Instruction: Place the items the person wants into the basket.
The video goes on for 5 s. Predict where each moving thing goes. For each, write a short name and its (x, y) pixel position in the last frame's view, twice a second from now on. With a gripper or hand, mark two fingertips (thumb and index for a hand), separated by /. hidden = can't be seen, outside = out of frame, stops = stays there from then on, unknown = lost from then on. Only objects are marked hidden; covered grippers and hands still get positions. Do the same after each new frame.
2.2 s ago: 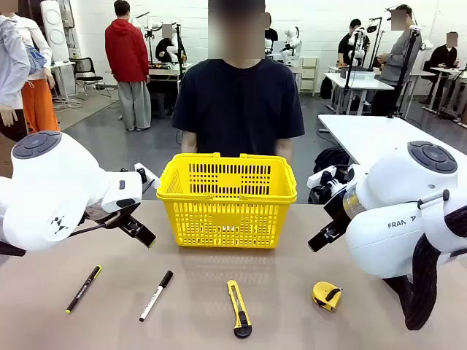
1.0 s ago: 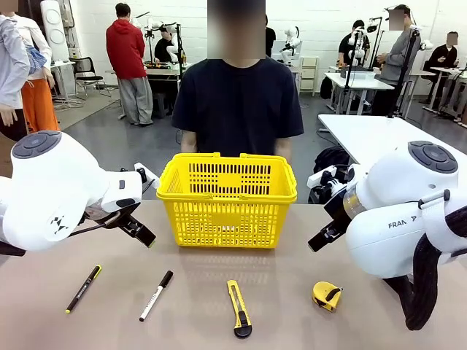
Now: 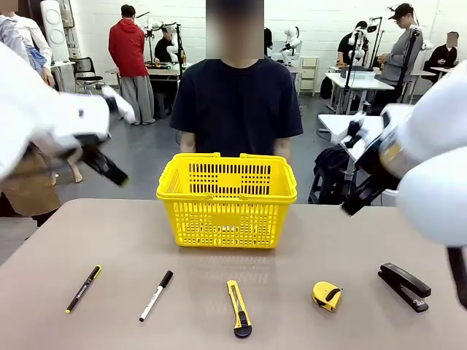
hand on the left: outside outside outside outside outside outside outside outside (154, 157)/(149, 163) (141, 159)/(135, 170) (146, 187)/(142, 208)
robot's left gripper: (129, 191)/(104, 170) (103, 115)/(72, 87) (103, 115)/(72, 87) (87, 117)/(70, 103) outside outside outside stops
robot's right gripper: (367, 191)/(341, 213) (411, 134)/(378, 165) (412, 133)/(379, 164) (430, 142)/(410, 155) outside outside outside stops

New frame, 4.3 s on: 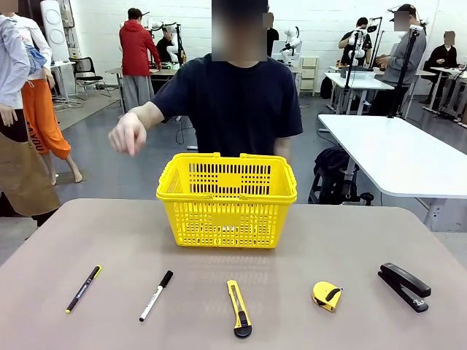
hand on the left: (139, 148)/(132, 155) (144, 176)/(139, 192) (149, 203)/(147, 230) (145, 206)/(143, 233) (140, 206)/(138, 233) (139, 205)/(138, 230) (140, 203)/(139, 227) (142, 200)/(141, 223) (145, 197)/(143, 221) (147, 192)/(144, 217) (143, 195)/(139, 219)
robot's left gripper: outside outside outside (40, 182)/(27, 161) (90, 261)/(67, 237) (124, 258)/(92, 240) (146, 264)/(112, 252) (146, 263)/(112, 252) (146, 264)/(112, 252) (161, 295)/(129, 279) (167, 305)/(135, 290)

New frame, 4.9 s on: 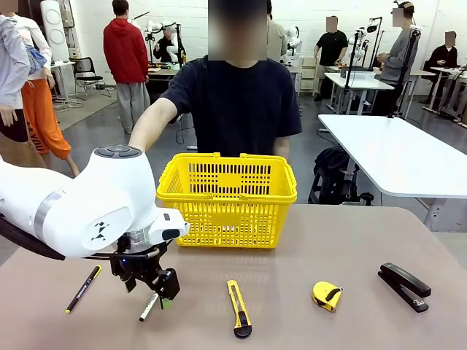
white marker with black cap: (156, 296) (156, 296) (156, 296) (156, 296) (156, 297) (151, 287) (133, 263) (98, 227) (100, 229) (107, 219) (209, 171)
robot's left gripper: (165, 305)/(133, 290) (172, 307)/(140, 293) (171, 302)/(142, 291) (167, 302)/(145, 295) (159, 300)/(154, 298) (159, 299)/(154, 297) (120, 258)/(116, 256) (99, 231)/(94, 228) (100, 232)/(95, 230) (108, 222)/(104, 220) (204, 176)/(202, 173)

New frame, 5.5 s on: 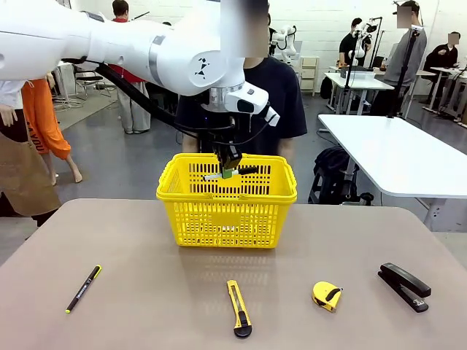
white marker with black cap: (231, 174) (230, 173) (230, 177) (230, 190) (230, 206) (231, 220) (230, 220) (230, 221) (229, 222) (229, 225) (228, 228)
robot's left gripper: (227, 176)/(225, 174) (227, 175)/(225, 173) (227, 176)/(225, 174) (226, 194)/(225, 192) (222, 213)/(221, 211) (225, 220)/(224, 218) (228, 219)/(227, 217) (230, 217)/(229, 214) (227, 217)/(225, 215) (226, 220)/(224, 218) (232, 219)/(221, 208)

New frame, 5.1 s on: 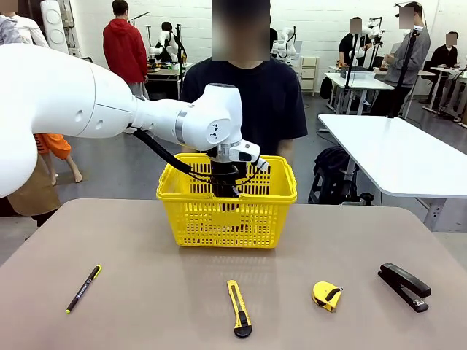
robot's left gripper: (230, 218)/(224, 212) (234, 217)/(221, 205) (235, 215)/(219, 201) (229, 183)/(211, 169) (207, 180)/(185, 164) (182, 186)/(160, 167) (182, 188)/(160, 170) (182, 188)/(160, 169) (174, 176)/(156, 159) (21, 126)/(44, 116) outside/(7, 125)

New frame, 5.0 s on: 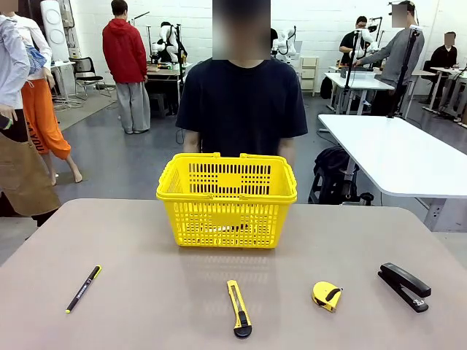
hand on the left: outside outside outside outside (209, 151)/(204, 157) (153, 139)/(144, 143) (116, 206)/(98, 227) (113, 206)/(97, 229) (110, 208)/(97, 231) (110, 204)/(96, 228) (113, 198)/(100, 222)
robot's left gripper: outside/(7, 125) outside outside outside outside outside outside outside outside outside (43, 208)/(33, 184)

